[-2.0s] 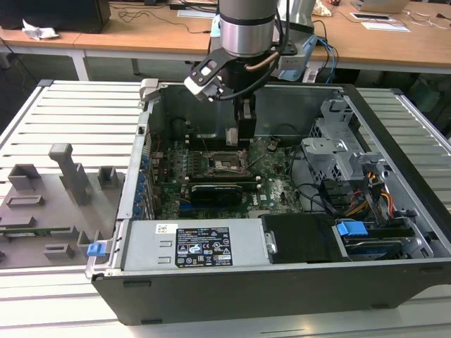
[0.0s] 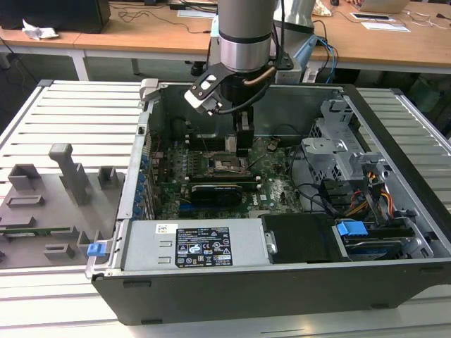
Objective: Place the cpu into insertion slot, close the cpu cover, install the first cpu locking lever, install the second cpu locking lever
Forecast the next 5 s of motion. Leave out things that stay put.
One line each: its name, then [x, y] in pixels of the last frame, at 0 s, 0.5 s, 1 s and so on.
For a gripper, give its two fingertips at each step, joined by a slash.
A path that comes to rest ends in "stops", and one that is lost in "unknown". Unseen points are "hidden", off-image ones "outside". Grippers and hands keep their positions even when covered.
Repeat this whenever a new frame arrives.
silver CPU chip: [236, 144] [236, 145] [236, 146] [236, 147] [236, 148] [235, 148] [235, 149] [235, 151] stops

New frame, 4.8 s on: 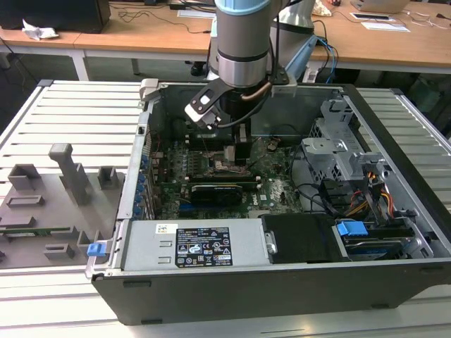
silver CPU chip: [235, 153] [233, 154] [231, 154] [231, 155] [231, 156] [230, 157] stops
gripper: [240, 165]/[239, 149] [238, 165]/[236, 149] [236, 165]/[234, 150] [236, 166]/[234, 151] [236, 167]/[234, 152] [236, 168]/[234, 153] [235, 168]/[234, 153] [235, 168]/[233, 153] stops

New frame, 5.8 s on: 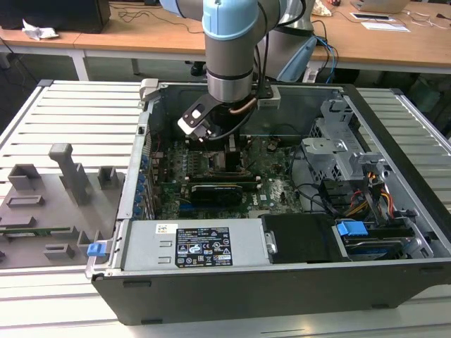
gripper: [231, 171]/[230, 156] [231, 171]/[230, 156] [231, 171]/[229, 157] [231, 172]/[229, 158] [231, 173]/[229, 158] [231, 173]/[229, 156] [231, 172]/[229, 155] [231, 172]/[229, 155] [231, 170]/[229, 153] [231, 164]/[230, 157] [231, 160]/[231, 160]

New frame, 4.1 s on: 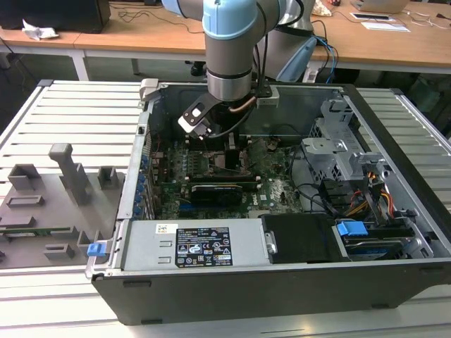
gripper: [231, 169]/[229, 153] [231, 163]/[230, 158] [231, 160]/[231, 160] [231, 160]/[231, 160] [231, 160]/[231, 160] [231, 158]/[231, 158] [231, 157]/[231, 157] [231, 156]/[231, 155] [231, 154]/[231, 154] [232, 152]/[231, 151] [232, 149]/[232, 149]

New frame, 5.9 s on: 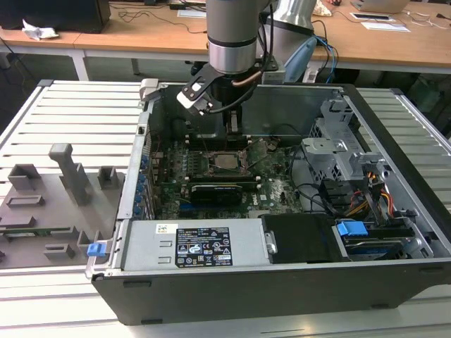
gripper: [232, 147]/[232, 147] [232, 146]/[232, 146] [232, 145]/[232, 145] [232, 143]/[232, 143] [232, 142]/[232, 142] [233, 141]/[233, 141] [233, 140]/[233, 140] [233, 138]/[233, 138] [234, 138]/[234, 137] [238, 137]/[238, 136] [238, 133]/[238, 133]

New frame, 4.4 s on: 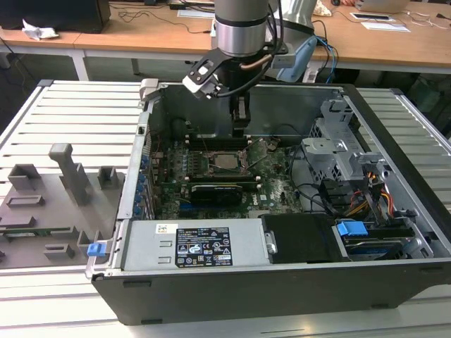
gripper: [238, 137]/[238, 137] [238, 134]/[238, 133] [240, 132]/[240, 132] [246, 132]/[246, 132] [250, 133]/[250, 132] [251, 133]/[251, 133] [251, 134]/[251, 134] [251, 135]/[251, 135] [255, 136]/[255, 136] [255, 142]/[255, 142] [256, 146]/[256, 146]

